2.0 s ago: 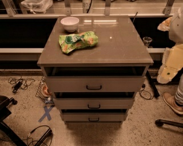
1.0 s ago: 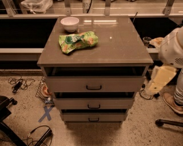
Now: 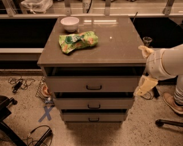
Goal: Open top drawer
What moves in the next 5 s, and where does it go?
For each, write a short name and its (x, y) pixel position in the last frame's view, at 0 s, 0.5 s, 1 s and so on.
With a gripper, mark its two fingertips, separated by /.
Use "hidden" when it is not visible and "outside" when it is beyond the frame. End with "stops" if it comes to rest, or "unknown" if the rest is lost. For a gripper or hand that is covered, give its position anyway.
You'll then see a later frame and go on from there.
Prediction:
robot gripper with yellow fingers: (139, 47)/(136, 95) (138, 51)/(135, 98) (135, 60)/(132, 107) (131, 68)/(128, 111) (126, 72)/(125, 111) (124, 73)/(123, 109) (120, 71)/(120, 104) (117, 75)/(117, 95) (117, 78)/(117, 89) stops

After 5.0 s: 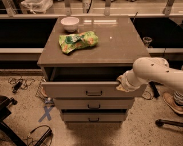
robot gripper with yellow fingers: (117, 79)/(117, 88) (117, 79)/(117, 89) (117, 80)/(117, 89) (117, 80)/(117, 89) (117, 81)/(116, 89) (117, 81)/(116, 89) (117, 81)/(116, 90) (117, 81)/(116, 90) (117, 81)/(116, 90) (118, 77)/(118, 98) (119, 73)/(120, 106)

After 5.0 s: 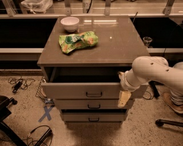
grey drawer with black handle: (94, 83) (94, 83) (95, 86) (95, 89) (95, 90) (95, 92) (95, 94) stops
robot gripper with yellow fingers: (119, 73)/(120, 106) (118, 79)/(119, 104) (120, 86)/(120, 102) (121, 92)/(122, 101) (122, 96)/(123, 104) (123, 99)/(124, 107) (125, 102)/(127, 109) (126, 104)/(127, 112) (126, 104)/(127, 112) (126, 97)/(131, 120) (127, 89)/(136, 127)

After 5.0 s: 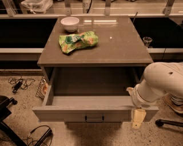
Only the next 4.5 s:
grey drawer with black handle: (95, 95) (95, 95) (95, 95) (95, 95) (95, 95) (95, 95) (95, 97) (95, 100) (95, 104) (95, 104)
robot gripper with yellow fingers: (127, 89)/(136, 127) (128, 79)/(136, 114) (131, 78)/(135, 97) (133, 83)/(134, 89) (128, 91)/(129, 94) (123, 98)/(124, 101) (122, 105)/(123, 108) (123, 108)/(124, 111) (125, 113)/(126, 117) (125, 113)/(126, 117)

